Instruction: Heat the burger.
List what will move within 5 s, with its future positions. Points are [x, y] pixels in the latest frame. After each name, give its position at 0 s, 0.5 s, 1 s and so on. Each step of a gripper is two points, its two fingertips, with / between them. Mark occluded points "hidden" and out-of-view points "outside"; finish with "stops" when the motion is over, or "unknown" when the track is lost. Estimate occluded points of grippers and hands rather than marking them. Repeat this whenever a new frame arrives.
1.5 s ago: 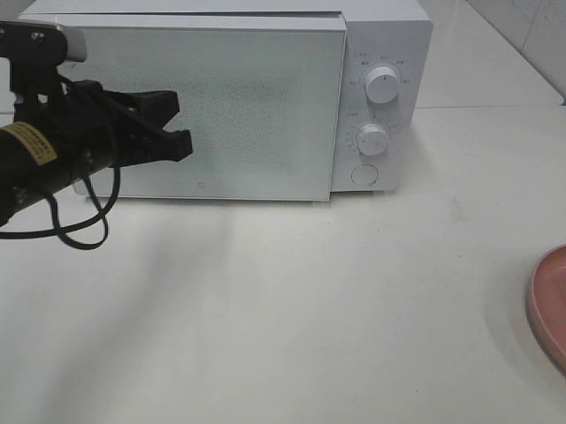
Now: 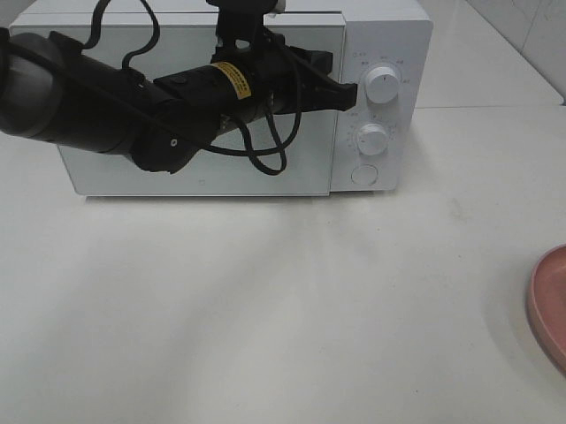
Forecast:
black robot gripper: [356, 95]/[332, 62] [297, 139]/[248, 105] [239, 183]/[164, 149] [180, 226]/[80, 193] outside outside outside outside outside outside outside

